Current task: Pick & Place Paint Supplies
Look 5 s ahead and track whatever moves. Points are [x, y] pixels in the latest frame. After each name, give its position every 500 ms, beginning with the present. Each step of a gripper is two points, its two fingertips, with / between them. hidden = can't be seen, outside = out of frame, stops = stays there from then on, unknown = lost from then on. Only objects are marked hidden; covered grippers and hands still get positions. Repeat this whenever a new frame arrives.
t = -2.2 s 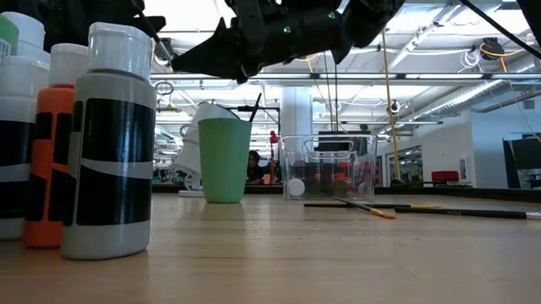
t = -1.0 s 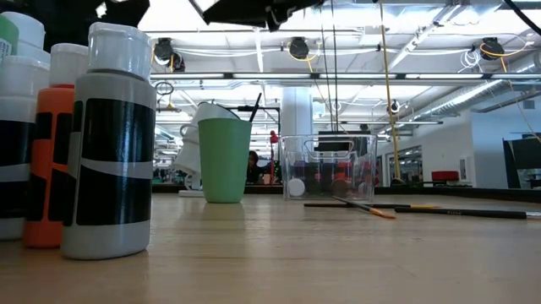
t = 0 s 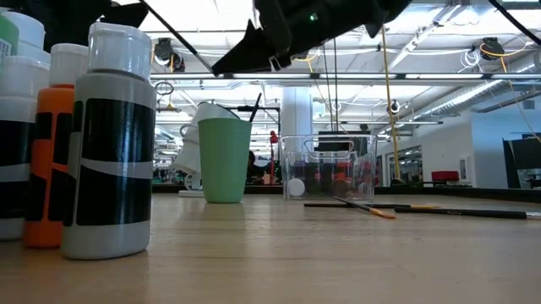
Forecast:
thin black paintbrush with silver ferrule: [179, 38] [180, 31] [181, 23] [180, 18] [181, 16] [178, 19] [176, 25] [177, 30] [193, 43] [226, 81] [232, 119]
robot's left gripper: [143, 2]/outside outside outside outside outside outside outside outside [180, 0]/[180, 0] [239, 63]/[239, 63] [240, 98]/[240, 97]
robot's right gripper: [216, 66]/[216, 66] [220, 75]/[220, 75] [212, 57]/[212, 57] [208, 46]/[208, 46] [208, 46]/[208, 46] [203, 54]/[203, 54] [204, 55]/[204, 55] [205, 58]/[205, 58] [227, 103]/[227, 103] [260, 58]/[259, 57] [343, 68]/[343, 68]

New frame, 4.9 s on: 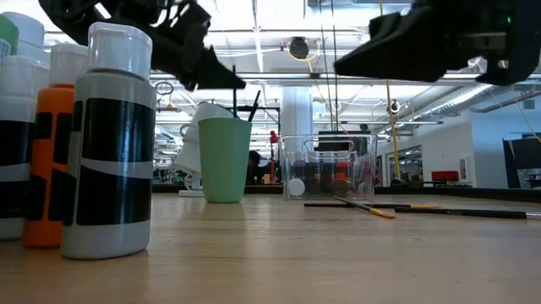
thin black paintbrush with silver ferrule: [235, 114] [222, 140] [223, 148] [228, 152] stops
robot's left gripper: [245, 86]/[245, 86] [234, 115]/[234, 115] [238, 134]/[238, 133] [239, 122]/[242, 121] [200, 50]/[200, 45] [151, 40]/[151, 40] [150, 72]/[150, 72] [150, 63]/[149, 63] [150, 65]/[150, 65] [147, 86]/[147, 85] [150, 74]/[150, 74]
robot's right gripper: [331, 66]/[330, 66] [345, 39]/[345, 39] [344, 40]/[344, 40] [344, 38]/[344, 38] [344, 39]/[344, 39] outside [347, 25]/[347, 25] [356, 53]/[356, 53] [373, 65]/[373, 66] [375, 70]/[375, 70] [376, 71]/[375, 71]

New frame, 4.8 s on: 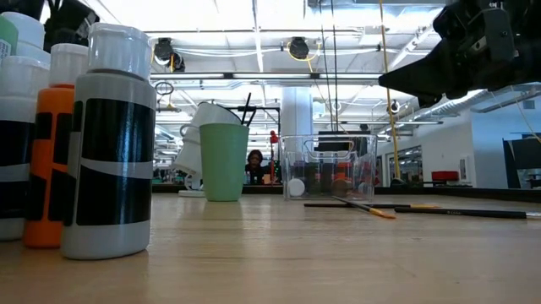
thick black paintbrush with silver ferrule: [476, 214] [476, 214] [476, 214] [476, 214] [476, 214] [476, 214] [476, 214] [476, 214] [476, 214] [483, 204] [376, 64]
robot's right gripper: [375, 71]/[375, 71] [375, 71]/[375, 71] [361, 55]/[361, 56] [374, 62]/[374, 62] [351, 69]/[351, 69] [446, 78]/[446, 78] outside outside outside outside [430, 97]/[430, 97]

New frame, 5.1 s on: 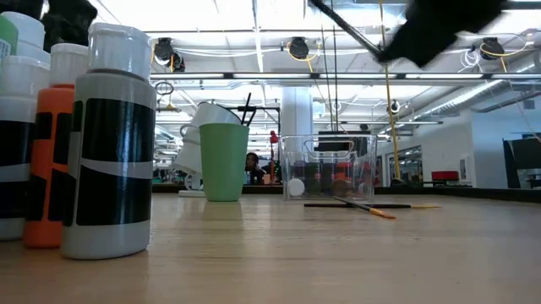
thick black paintbrush with silver ferrule: [349, 30] [253, 6] [210, 19] [183, 28] [173, 35] [172, 40] [170, 40] [172, 46] [167, 51] [188, 61] [213, 73]
robot's left gripper: [148, 65]/[147, 65] [148, 21]/[147, 20] [153, 5]/outside outside outside outside outside outside outside [192, 21]/[192, 21] [240, 40]/[240, 40]
robot's right gripper: [385, 60]/[385, 60] [267, 31]/[267, 31] [226, 65]/[226, 65] [191, 68]/[191, 68] [191, 71]/[191, 71] [193, 72]/[193, 72] [194, 76]/[194, 76] [198, 86]/[198, 86] [258, 36]/[259, 38] [334, 46]/[334, 46] [346, 71]/[346, 71]

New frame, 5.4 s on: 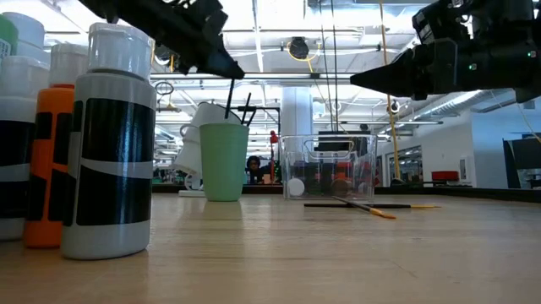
thick black paintbrush with silver ferrule: [232, 84] [230, 106] [232, 131] [232, 150] [232, 156] stops
robot's left gripper: [244, 76]/[244, 76] [236, 90]/[236, 90] [249, 109]/[249, 109] [250, 124]/[250, 124] [250, 127]/[252, 126] [241, 82]/[245, 81] [159, 16]/[158, 15] [156, 50]/[156, 50] [155, 80]/[154, 80] stops
robot's right gripper: [346, 73]/[346, 73] [346, 69]/[346, 69] [346, 71]/[346, 71] [346, 72]/[346, 72] [347, 78]/[347, 78] [347, 80]/[347, 80] [347, 85]/[347, 85] [349, 94]/[349, 94] [345, 92]/[345, 92] [355, 42]/[355, 42] [435, 116]/[434, 116]

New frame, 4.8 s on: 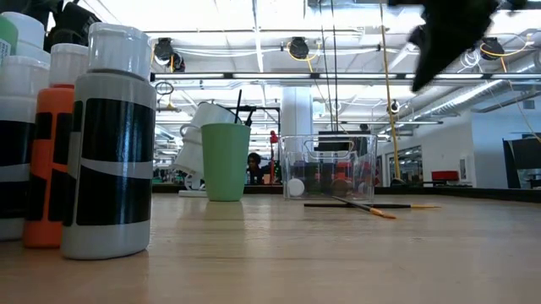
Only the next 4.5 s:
thin paintbrush with gold ferrule: [372, 206] [372, 206] [372, 206] [372, 206] [372, 206] [374, 198] [381, 168] [362, 138] [273, 34] [244, 2]
flat paintbrush with gold ferrule and orange bristles: [364, 208] [364, 208] [364, 208] [364, 208] [364, 208] [366, 203] [373, 192] [381, 225] stops
robot's left gripper: [155, 76]/[154, 76] [155, 77]/[154, 77] [155, 78]/[154, 77] [155, 78]/[154, 77] [155, 77]/[154, 77] [155, 77]/[154, 77] [155, 77]/[154, 77] [155, 73]/[155, 73] [142, 33]/[140, 32] [144, 28]/[142, 27]
robot's right gripper: [406, 77]/[406, 77] [445, 162]/[437, 159] [426, 179]/[417, 175] [427, 199]/[419, 193] [424, 206]/[419, 203] [438, 216]/[438, 215] [451, 161]/[451, 161] [437, 152]/[437, 152] [296, 19]/[296, 19] [228, 37]/[228, 37]

